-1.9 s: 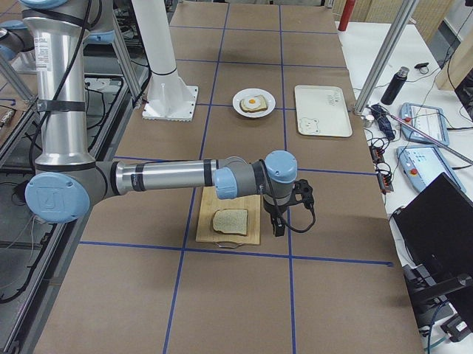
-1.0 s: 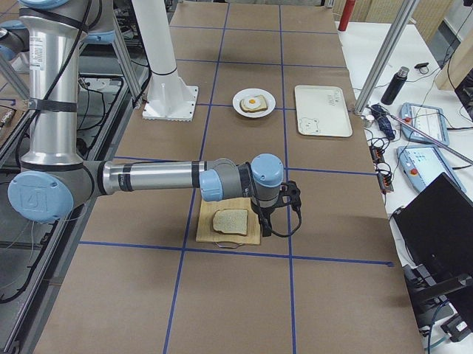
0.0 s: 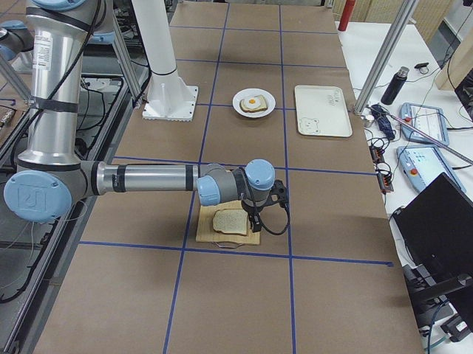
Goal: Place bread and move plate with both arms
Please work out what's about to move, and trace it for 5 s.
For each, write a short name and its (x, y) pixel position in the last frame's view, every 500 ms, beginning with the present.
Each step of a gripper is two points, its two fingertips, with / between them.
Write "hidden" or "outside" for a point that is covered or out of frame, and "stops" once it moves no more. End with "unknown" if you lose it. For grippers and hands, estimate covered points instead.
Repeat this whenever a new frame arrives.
robot's right gripper: (247, 205)/(253, 228) (246, 207)/(254, 228) (244, 210)/(250, 232) (243, 213)/(245, 235) (242, 216)/(244, 239) (243, 219)/(245, 240) (243, 227)/(244, 234) stops

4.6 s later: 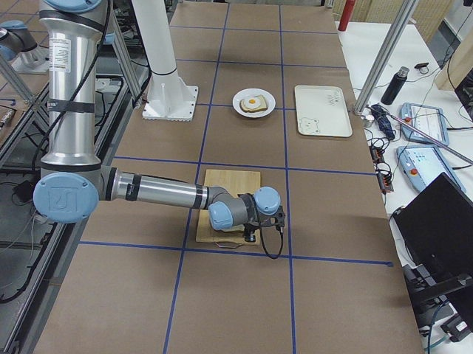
plain bread slice: (230, 221) (231, 220) (232, 219) (237, 206) (246, 181) (255, 156) (259, 125) (259, 99) (259, 90) stops
robot's right gripper: (245, 224)/(246, 236) (245, 225)/(245, 236) (245, 230)/(245, 231) (249, 223)/(249, 224) (253, 204)/(253, 204) (262, 168)/(262, 169) (272, 123)/(271, 124) (262, 96)/(262, 96) (262, 86)/(262, 86) (262, 85)/(262, 86) (259, 88)/(259, 89)

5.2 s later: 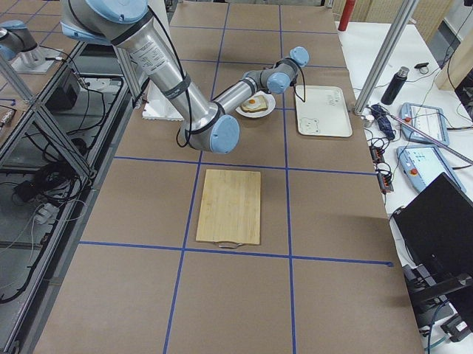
plain bread slice: (256, 88) (255, 88) (255, 87) (255, 87) (256, 89) (256, 90) (256, 94) (255, 99) stops
robot's left gripper: outside outside outside outside outside outside outside outside outside outside/(273, 2) (272, 20)/(275, 21)
robot's right gripper: (258, 89)/(258, 89) (256, 89)/(256, 89) (255, 87)/(255, 88) (255, 84)/(255, 85) (256, 87)/(256, 88) (258, 88)/(258, 89) (262, 94)/(262, 94) (264, 97)/(264, 98) (265, 94)/(266, 103) (274, 105)/(275, 121) (287, 129)/(288, 146)

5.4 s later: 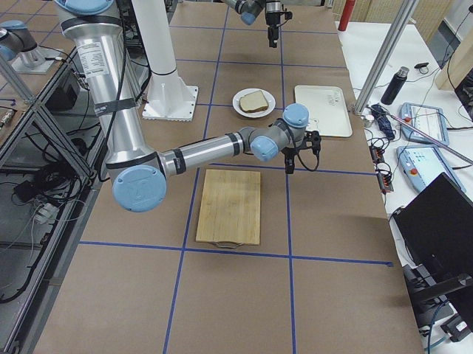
plain bread slice: (253, 101) (253, 101) (253, 101) (253, 101) (253, 101) (253, 101) (256, 100) (259, 98) (262, 96) (277, 95) (298, 98)
round white plate: (253, 103) (253, 103) (253, 103) (253, 103) (253, 103) (253, 103) (256, 101) (259, 100) (262, 98) (276, 96) (297, 100)
toast with fried egg: (253, 104) (253, 104) (253, 104) (253, 104) (253, 104) (253, 104) (256, 103) (259, 101) (262, 99) (277, 98) (296, 101)
robot's left gripper: (272, 46)/(275, 47) (259, 75)/(262, 73) (251, 84)/(254, 80) (249, 88)/(252, 85) (248, 91)/(250, 89) (248, 93)/(250, 91) (248, 95)/(249, 94) (247, 95)/(248, 95) (250, 91)/(250, 91) (266, 89)/(266, 89) (287, 96)/(287, 95)
robot's right gripper: (287, 152)/(289, 171) (278, 165)/(279, 185) (275, 164)/(276, 185) (274, 165)/(275, 186) stops

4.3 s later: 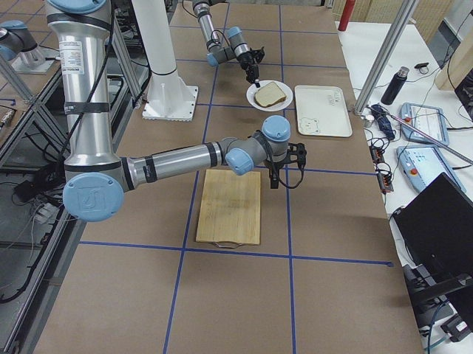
plain bread slice: (270, 94) (290, 97) (311, 100) (323, 105) (324, 111) stops
round white plate: (269, 95) (289, 98) (309, 102) (321, 107) (321, 112) stops
toast with fried egg: (270, 97) (289, 100) (309, 103) (320, 108) (321, 114) stops
robot's left gripper: (259, 88)/(259, 88) (280, 93)/(280, 93) (297, 96)/(298, 96) (305, 102)/(306, 102) (305, 108)/(305, 108) (296, 105)/(304, 99) (285, 81)/(295, 74) (287, 53)/(291, 51) (300, 17)/(298, 27) outside/(293, 10) (280, 4)/(278, 10)
robot's right gripper: (274, 166)/(274, 186) (273, 164)/(273, 185) (271, 165)/(271, 186) (270, 166)/(270, 187) (269, 168)/(269, 189) (269, 168)/(269, 189) (269, 170)/(269, 190) (271, 171)/(271, 192) (277, 175)/(277, 196) (272, 191)/(275, 212) (261, 194)/(263, 215)

